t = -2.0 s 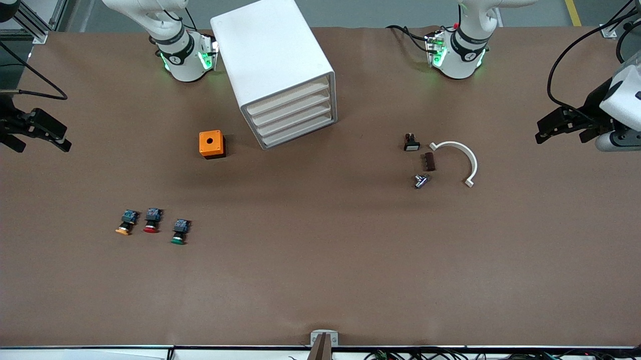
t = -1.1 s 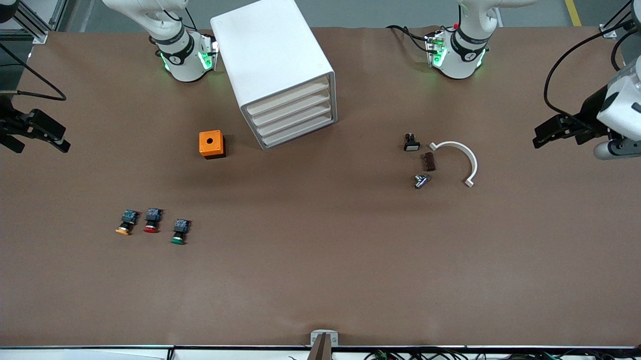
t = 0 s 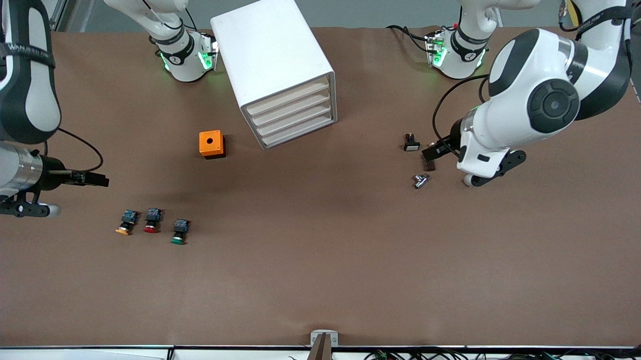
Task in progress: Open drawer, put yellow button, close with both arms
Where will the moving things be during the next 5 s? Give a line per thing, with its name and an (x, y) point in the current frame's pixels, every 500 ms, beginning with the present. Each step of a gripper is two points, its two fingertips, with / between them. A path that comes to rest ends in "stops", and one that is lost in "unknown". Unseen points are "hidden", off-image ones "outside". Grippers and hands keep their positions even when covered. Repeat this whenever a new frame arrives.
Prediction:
yellow push button: (126, 222) (126, 222) (126, 222) (126, 222) (126, 222) (126, 222) (126, 223) (119, 233) (125, 233) (135, 228) (151, 219)
white drawer: (275, 66) (275, 66) (275, 66) (275, 66) (275, 66) (275, 66) (275, 66) (275, 66) (275, 66) (276, 67) (281, 78)
robot's left gripper: (427, 152)/(457, 135) (400, 150)/(425, 127) (375, 147)/(392, 119) (350, 138)/(359, 109) (338, 123)/(341, 101) (324, 108)/(326, 94) (317, 99)/(318, 86) (311, 91)/(311, 81) (310, 85)/(310, 78) (310, 84)/(310, 81) (315, 92)/(315, 89)
robot's right gripper: (74, 180)/(106, 182) (86, 187)/(112, 192) (106, 201)/(130, 207) (113, 207)/(135, 213) (116, 210)/(138, 215) (122, 211)/(136, 215) (124, 212)/(134, 215) (118, 221)/(128, 224) (121, 225)/(131, 229) (137, 216)/(147, 221) (152, 207)/(162, 214)

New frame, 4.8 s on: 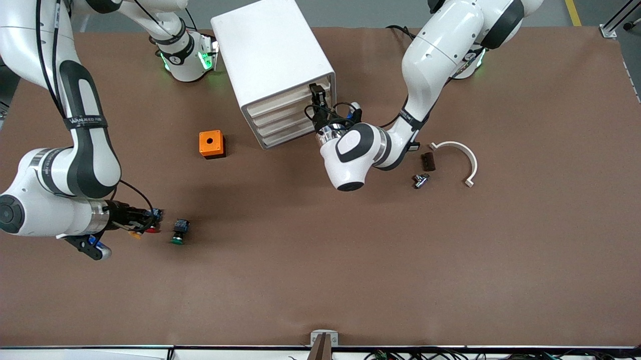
yellow push button: (141, 224) (162, 213) (188, 198) (227, 176) (261, 159) (282, 147) (302, 136) (310, 132) (311, 132) hidden hidden
white drawer: (276, 68) (285, 88) (293, 104) (294, 108) (294, 108) (294, 108) (294, 108) (294, 108) (294, 108) (293, 105) (291, 101)
robot's left gripper: (311, 85)/(311, 83) (321, 104)/(321, 101) (330, 122)/(330, 119) (330, 134)/(330, 123) (328, 145)/(335, 122) (325, 154)/(341, 129) (330, 174)/(349, 149) (325, 186)/(347, 165) (321, 187)/(347, 171) (306, 170)/(334, 158) (301, 157)/(329, 147)
robot's right gripper: (144, 212)/(154, 218) (163, 202)/(172, 210) (196, 181)/(205, 191) (233, 158)/(240, 169) (274, 134)/(281, 147) (311, 124)/(316, 136) (319, 118)/(324, 130) (309, 115)/(319, 139) (251, 139)/(264, 166) (179, 171)/(205, 188) (112, 183)/(142, 193)

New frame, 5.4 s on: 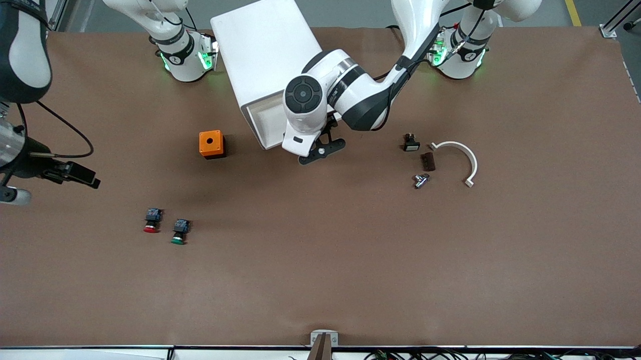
white drawer: (289, 98) (283, 83) (276, 68) stops
robot's left gripper: (297, 141)/(324, 129) (287, 126)/(313, 114) (283, 117)/(308, 103) (282, 113)/(306, 99) (289, 125)/(313, 110) (319, 152)/(348, 138) (396, 140)/(431, 132) (485, 134)/(523, 132) (508, 136)/(545, 136) (515, 135)/(551, 135) (521, 136)/(559, 137)
robot's right gripper: (63, 180)/(96, 184) (34, 160)/(71, 161) (26, 149)/(65, 151) (19, 145)/(59, 146) (17, 145)/(58, 146) (16, 145)/(57, 146) (17, 145)/(58, 146) (23, 139)/(63, 140) stops

